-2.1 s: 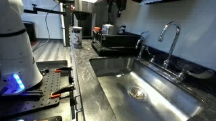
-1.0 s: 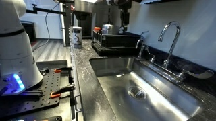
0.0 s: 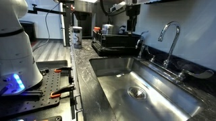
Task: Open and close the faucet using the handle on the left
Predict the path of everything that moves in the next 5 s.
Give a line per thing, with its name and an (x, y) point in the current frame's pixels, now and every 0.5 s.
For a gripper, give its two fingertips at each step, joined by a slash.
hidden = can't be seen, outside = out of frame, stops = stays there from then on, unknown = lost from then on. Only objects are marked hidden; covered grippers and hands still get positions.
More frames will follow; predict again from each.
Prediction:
gripper: (131, 37)/(134, 31) (133, 39)/(140, 34) (138, 40)/(146, 35) (139, 47)/(147, 42) (140, 48)/(149, 43) (142, 49)/(151, 44) (143, 51)/(150, 46) (146, 50)/(149, 48) (147, 50)/(148, 49) (145, 50)/(147, 49) (144, 50)/(146, 49)

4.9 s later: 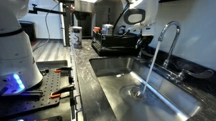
gripper: (144, 50)/(146, 49) (144, 50)/(146, 49) (144, 50)/(145, 49) (144, 50)/(145, 49) (144, 50)/(145, 49) (144, 50)/(146, 49) (144, 50)/(146, 49) (145, 50)/(146, 49) (146, 49)/(147, 48) (146, 49)/(148, 48) (146, 48)/(150, 45)

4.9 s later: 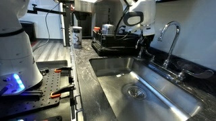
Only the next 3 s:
gripper: (146, 49)/(149, 47) (145, 46)/(151, 40) (136, 49)/(142, 43) (127, 47)/(132, 42) (116, 37)/(120, 34) (107, 32)/(110, 29) (104, 29)/(103, 25)

